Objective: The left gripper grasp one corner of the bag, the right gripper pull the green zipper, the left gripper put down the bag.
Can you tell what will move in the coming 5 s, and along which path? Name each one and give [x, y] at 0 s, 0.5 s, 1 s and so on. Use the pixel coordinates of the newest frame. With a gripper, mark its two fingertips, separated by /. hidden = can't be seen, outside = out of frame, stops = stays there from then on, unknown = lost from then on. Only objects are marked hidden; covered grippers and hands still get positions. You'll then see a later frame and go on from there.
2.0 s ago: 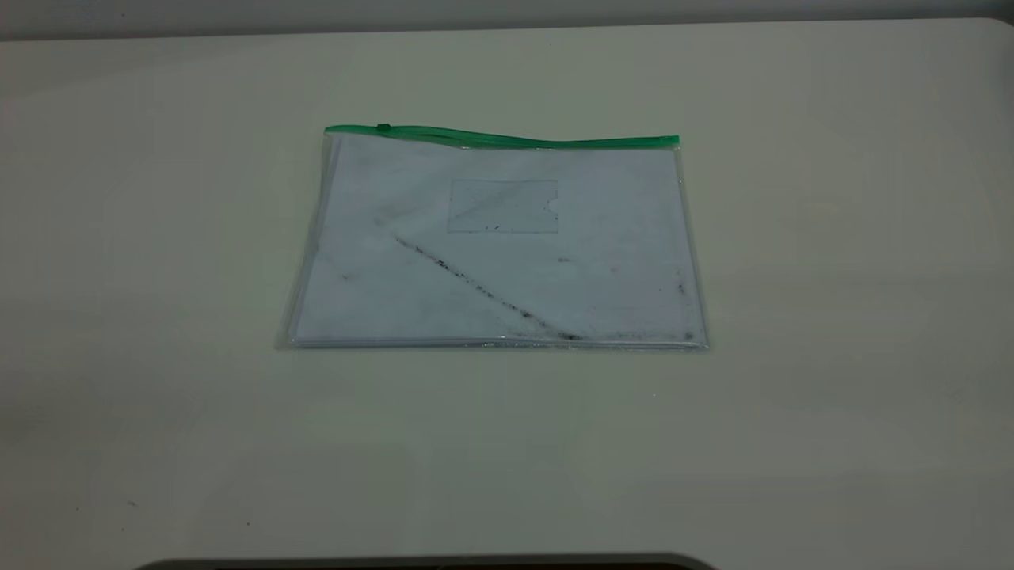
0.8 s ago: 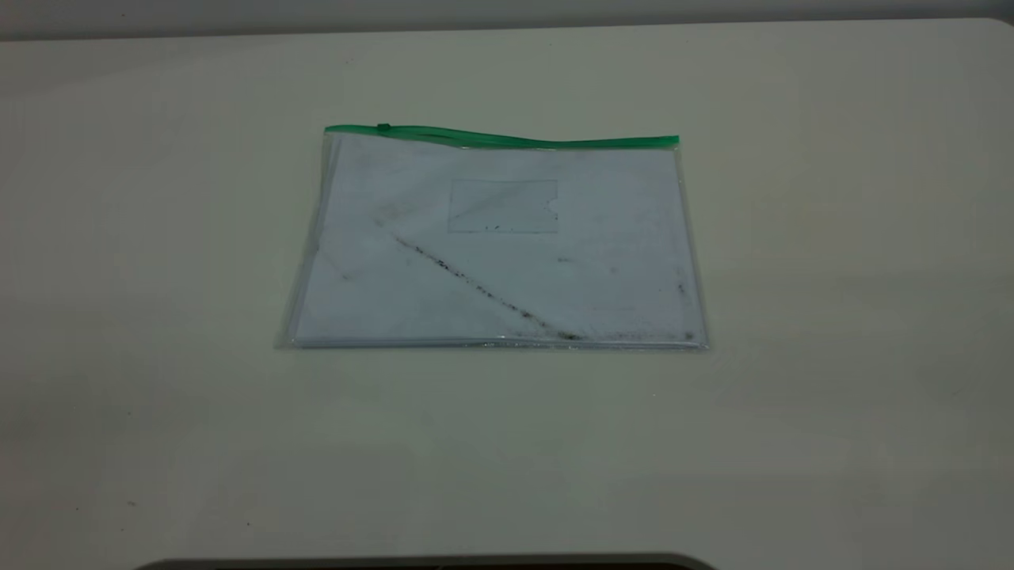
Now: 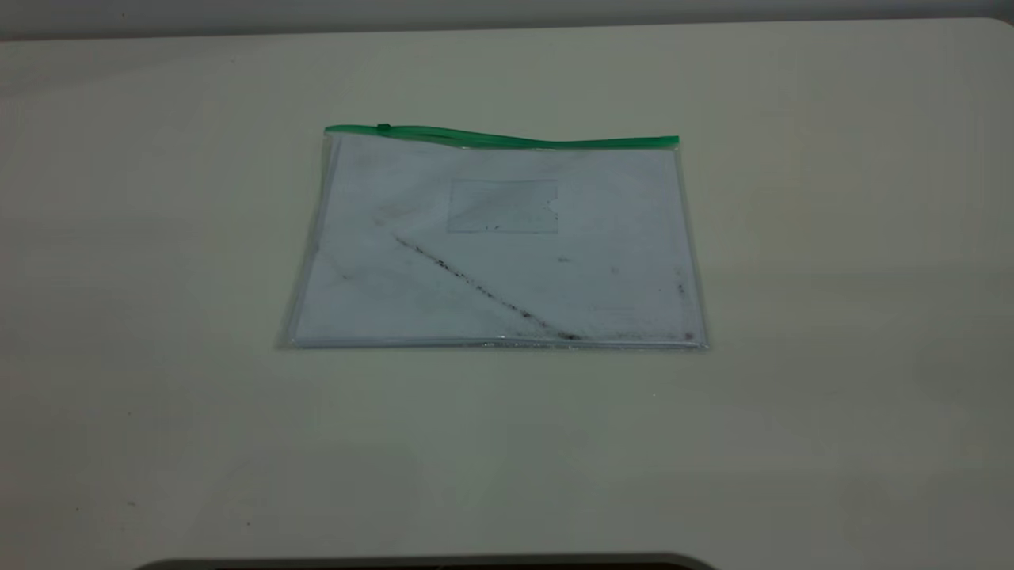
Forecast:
clear document bag with green zipper: [499, 241] [499, 241] [499, 241] [499, 241] [499, 241] [499, 240] [499, 239] [504, 227] [490, 204] [528, 256] [563, 280]
robot's left gripper: outside outside [44, 64]/[115, 43] [192, 95]/[243, 76] [246, 140]/[290, 127] [309, 150]/[349, 138] [345, 164]/[381, 149] [390, 148]/[394, 147] [421, 60]/[421, 62] [511, 91]/[510, 94] [574, 93]/[572, 97]
robot's right gripper: outside outside outside outside outside outside outside outside outside [858, 6]/outside [755, 28]/outside

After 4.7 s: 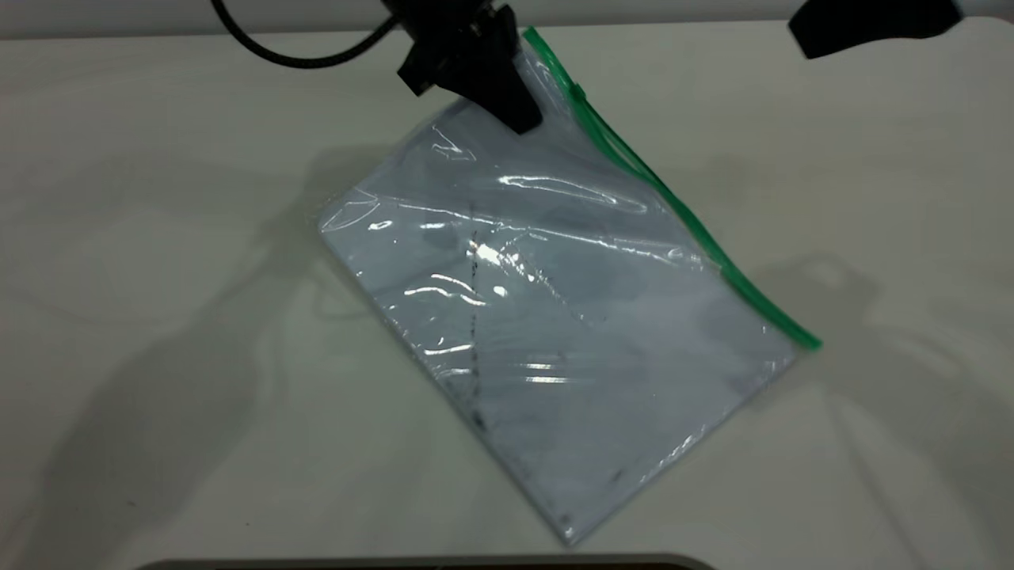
clear document bag with green zipper: [555, 290] [570, 272] [592, 246] [610, 228] [615, 227] [619, 228] [623, 230] [623, 230] [617, 223] [605, 208] [592, 191]
robot's left gripper: [540, 122]/[538, 125] [590, 92]/[588, 96] [613, 77]/[610, 82] [646, 51]/[643, 56] [649, 52]/[646, 57] [650, 53]/[647, 58] [657, 50]/[655, 55] [657, 52]/[654, 57] [654, 36]/[651, 41] [643, 14]/[640, 19] outside/[627, 1]
robot's right gripper: [800, 35]/outside [730, 22]/outside [661, 3]/outside [652, 46]/[692, 16] [665, 41]/[709, 13] [657, 66]/[700, 40] [654, 51]/[680, 37] [664, 45]/[673, 40] [667, 39]/[669, 38] [666, 32]/[668, 31] [666, 28]/[668, 26]

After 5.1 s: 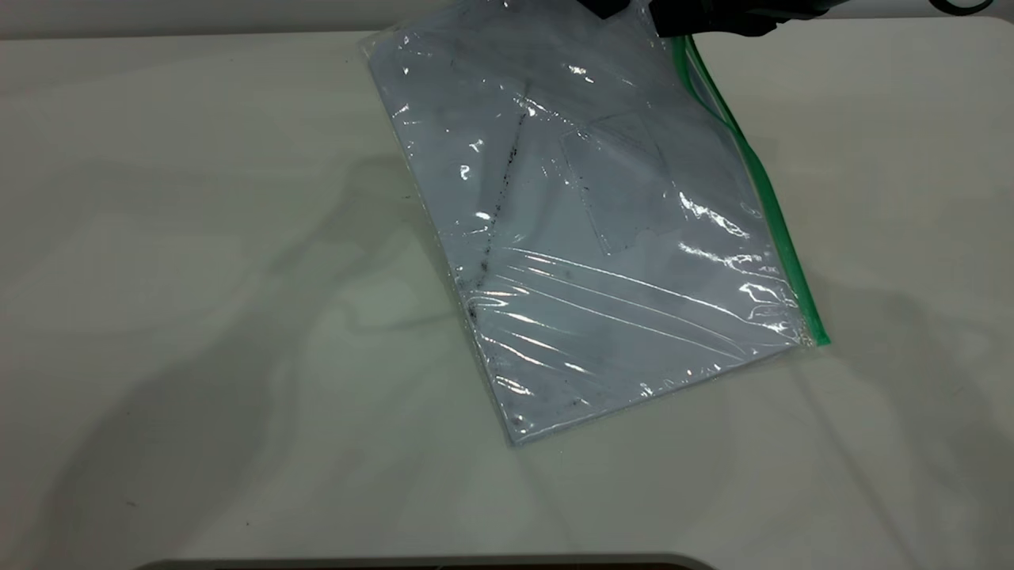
clear document bag with green zipper: [589, 188] [571, 182] [556, 169] [535, 128] [524, 120] [522, 122] [521, 125] [517, 122] [515, 110] [521, 172] [529, 259]
robot's left gripper: outside/[627, 1] outside outside outside outside outside outside outside outside [500, 3]/[500, 5] [489, 75]/[504, 85]
robot's right gripper: [666, 28]/[669, 27] [664, 49]/[668, 47] [660, 63]/[664, 61] [665, 70]/[670, 68] [683, 131]/[687, 128] [704, 186]/[709, 183] [725, 247]/[730, 244] [746, 291]/[752, 287] [742, 303]/[770, 286] [727, 292]/[774, 269] [717, 266]/[766, 245]

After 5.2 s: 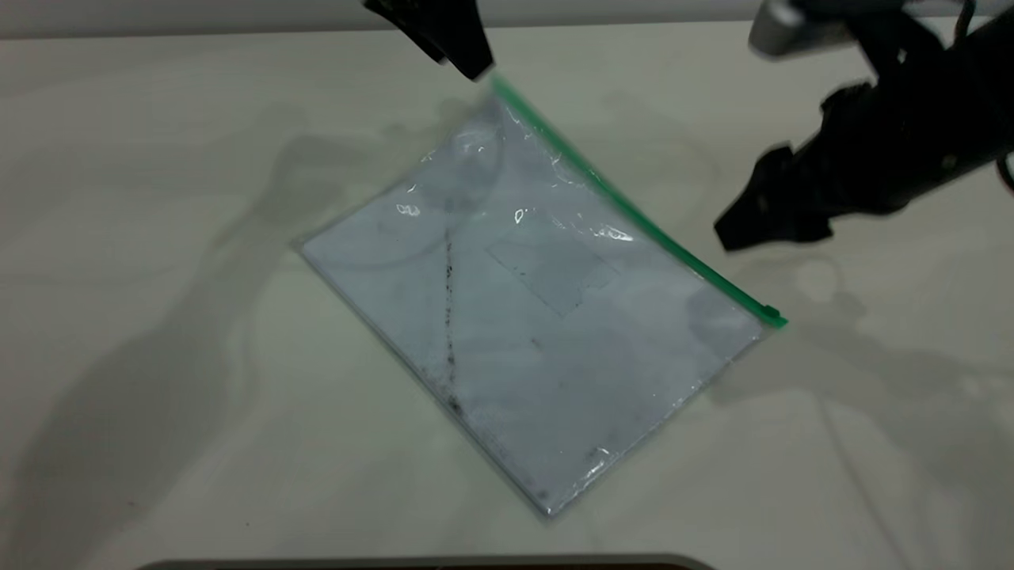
robot's left gripper: [457, 52]/[491, 69] outside outside outside outside outside outside outside outside outside outside
robot's right gripper: [719, 238]/[771, 219] outside outside outside outside outside outside outside outside outside outside

